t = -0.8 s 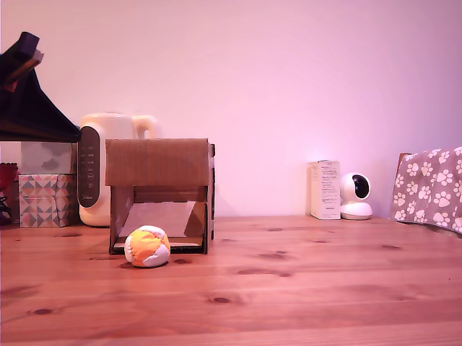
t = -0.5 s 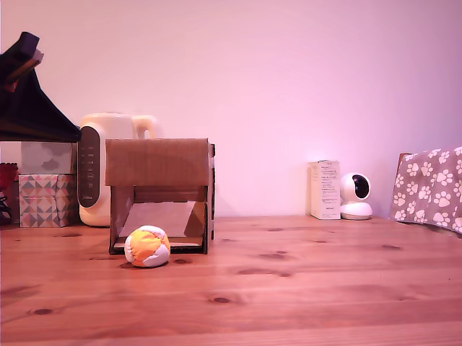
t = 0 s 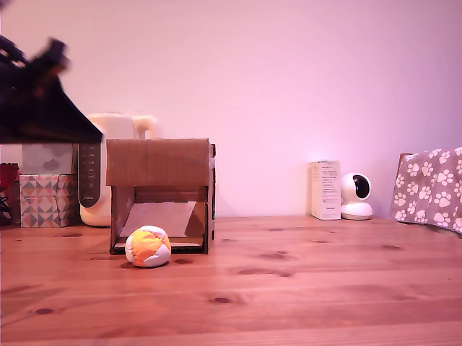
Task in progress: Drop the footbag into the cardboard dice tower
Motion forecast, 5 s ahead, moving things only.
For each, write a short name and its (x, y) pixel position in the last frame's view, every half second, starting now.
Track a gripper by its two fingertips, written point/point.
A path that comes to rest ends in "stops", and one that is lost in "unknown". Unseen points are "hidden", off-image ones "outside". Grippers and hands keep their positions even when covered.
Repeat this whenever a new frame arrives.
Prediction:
orange and white footbag: (147, 247) (147, 247) (147, 247) (147, 247) (147, 247) (147, 246) (139, 192) (131, 109) (142, 90) (157, 86) (149, 116)
gripper: (101, 136)/(101, 136) (125, 204)/(126, 204) (105, 210)/(144, 205) (117, 225)/(160, 225) (134, 236)/(173, 235) (145, 251)/(160, 250) (142, 213)/(150, 211) (134, 115)/(142, 111) (128, 55)/(136, 52) (156, 79)/(164, 77) (148, 127)/(155, 126)

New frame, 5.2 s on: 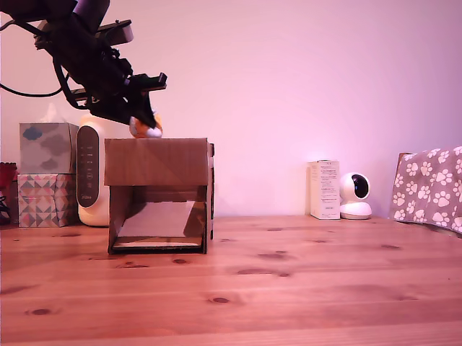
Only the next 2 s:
orange and white footbag: (146, 125) (135, 245) stops
gripper: (147, 127)/(157, 125) (135, 129)/(153, 126) (142, 89)/(143, 89) (112, 77)/(113, 77) (38, 98)/(39, 98)

